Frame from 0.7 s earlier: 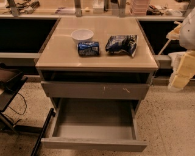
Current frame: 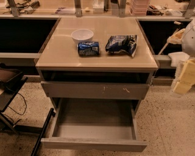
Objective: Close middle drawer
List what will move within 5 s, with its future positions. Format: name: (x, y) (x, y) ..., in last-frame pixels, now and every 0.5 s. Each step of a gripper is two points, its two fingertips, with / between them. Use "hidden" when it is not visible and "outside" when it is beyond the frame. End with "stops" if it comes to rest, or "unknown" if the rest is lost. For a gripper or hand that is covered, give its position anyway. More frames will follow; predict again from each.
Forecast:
robot gripper: (168, 41)/(174, 95) (160, 60)/(166, 122) (147, 87)/(146, 147) (135, 115)/(135, 154) (129, 129)/(129, 155) (125, 136)/(125, 155) (121, 143)/(122, 155) (118, 147)/(118, 155) (117, 150)/(116, 155) (118, 151)/(116, 155) (124, 150)/(119, 155)

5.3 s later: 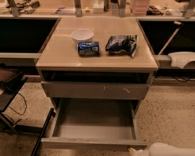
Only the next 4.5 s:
gray wooden drawer: (95, 121) (95, 117) (95, 112) (95, 111) (95, 105) (95, 105) (95, 103) (95, 99) (95, 95) (95, 94)
robot gripper: (129, 149)/(121, 155) (131, 144)/(121, 155) (132, 141)/(121, 155) (127, 137)/(117, 155) (124, 133)/(114, 155) (123, 131)/(113, 155) (122, 126)/(112, 152) (119, 118)/(108, 143) (116, 112)/(105, 137) (115, 111)/(104, 135)

